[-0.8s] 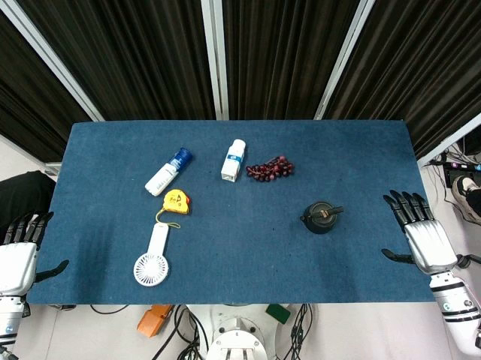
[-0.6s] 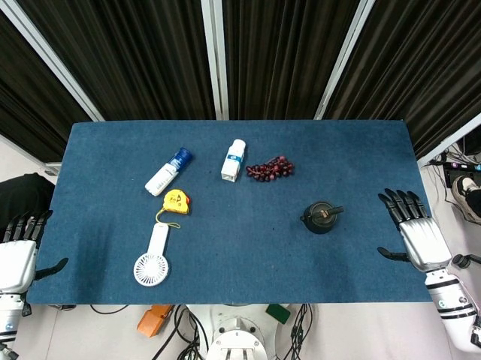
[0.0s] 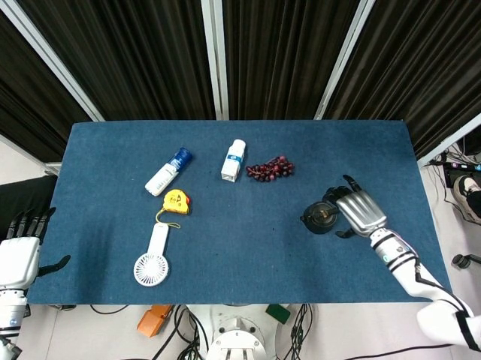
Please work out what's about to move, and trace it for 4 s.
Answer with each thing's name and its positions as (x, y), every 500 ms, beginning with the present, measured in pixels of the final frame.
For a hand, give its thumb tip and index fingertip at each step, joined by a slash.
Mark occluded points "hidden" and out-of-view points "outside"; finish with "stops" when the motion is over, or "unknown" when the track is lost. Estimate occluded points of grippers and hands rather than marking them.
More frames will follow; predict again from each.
small black teapot: (321, 218) (321, 218) (321, 218) (320, 219) (321, 219) (324, 219) (321, 220) (308, 217) (297, 214)
right robot hand: (336, 232)/(324, 200) (331, 234)/(321, 208) (329, 237)/(319, 213) (326, 239)/(319, 217) (322, 235)/(321, 216) (324, 230)/(325, 213) (322, 229)/(323, 213) (306, 229)/(305, 213) (291, 228)/(287, 213)

